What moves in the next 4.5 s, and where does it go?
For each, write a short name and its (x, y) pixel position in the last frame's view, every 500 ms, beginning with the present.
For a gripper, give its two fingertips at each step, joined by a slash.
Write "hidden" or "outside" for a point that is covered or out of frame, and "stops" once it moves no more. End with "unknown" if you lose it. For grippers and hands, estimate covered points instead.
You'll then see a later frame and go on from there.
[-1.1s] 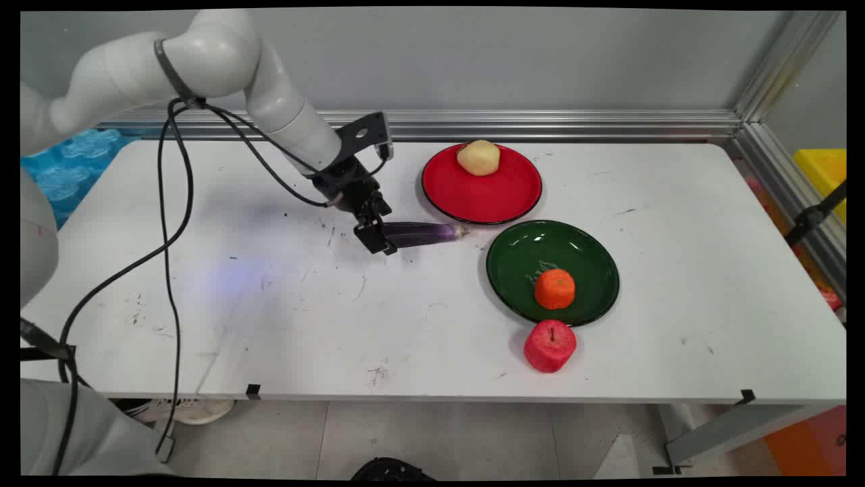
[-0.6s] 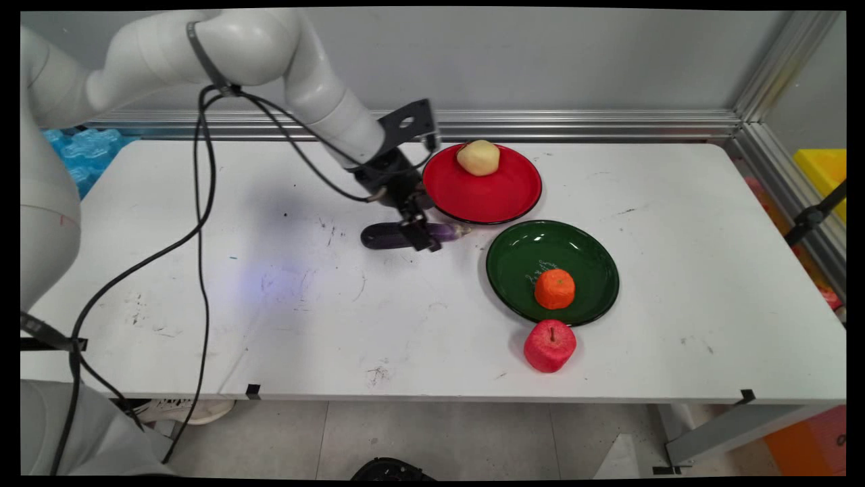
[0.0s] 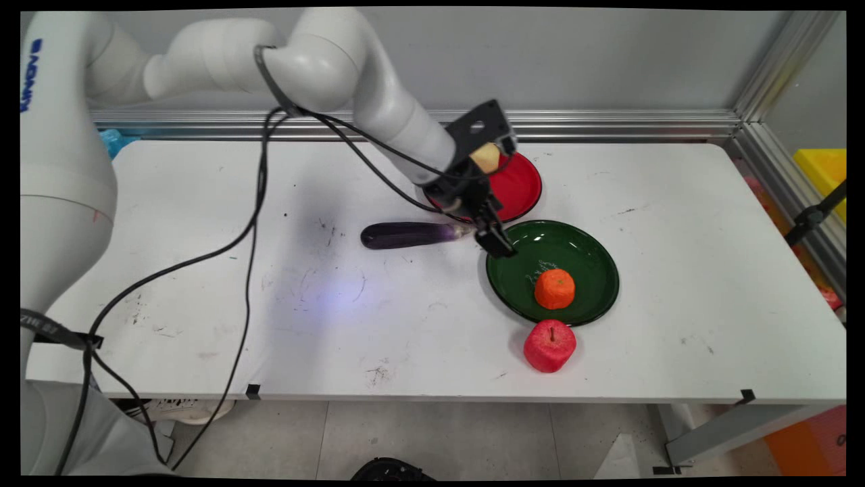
orange tangerine: (554, 288) (554, 288) (554, 288) (554, 288) (556, 285) (557, 273) (522, 252) (462, 249) (424, 255) (414, 257)
robot gripper: (511, 254)/(500, 208) (537, 275)/(525, 231) (564, 296)/(551, 253) (568, 305)/(557, 270) (569, 298)/(560, 275) (570, 284)/(561, 262) (534, 264)/(526, 240) (473, 261)/(469, 238) (433, 267)/(431, 243) (423, 268)/(420, 246)

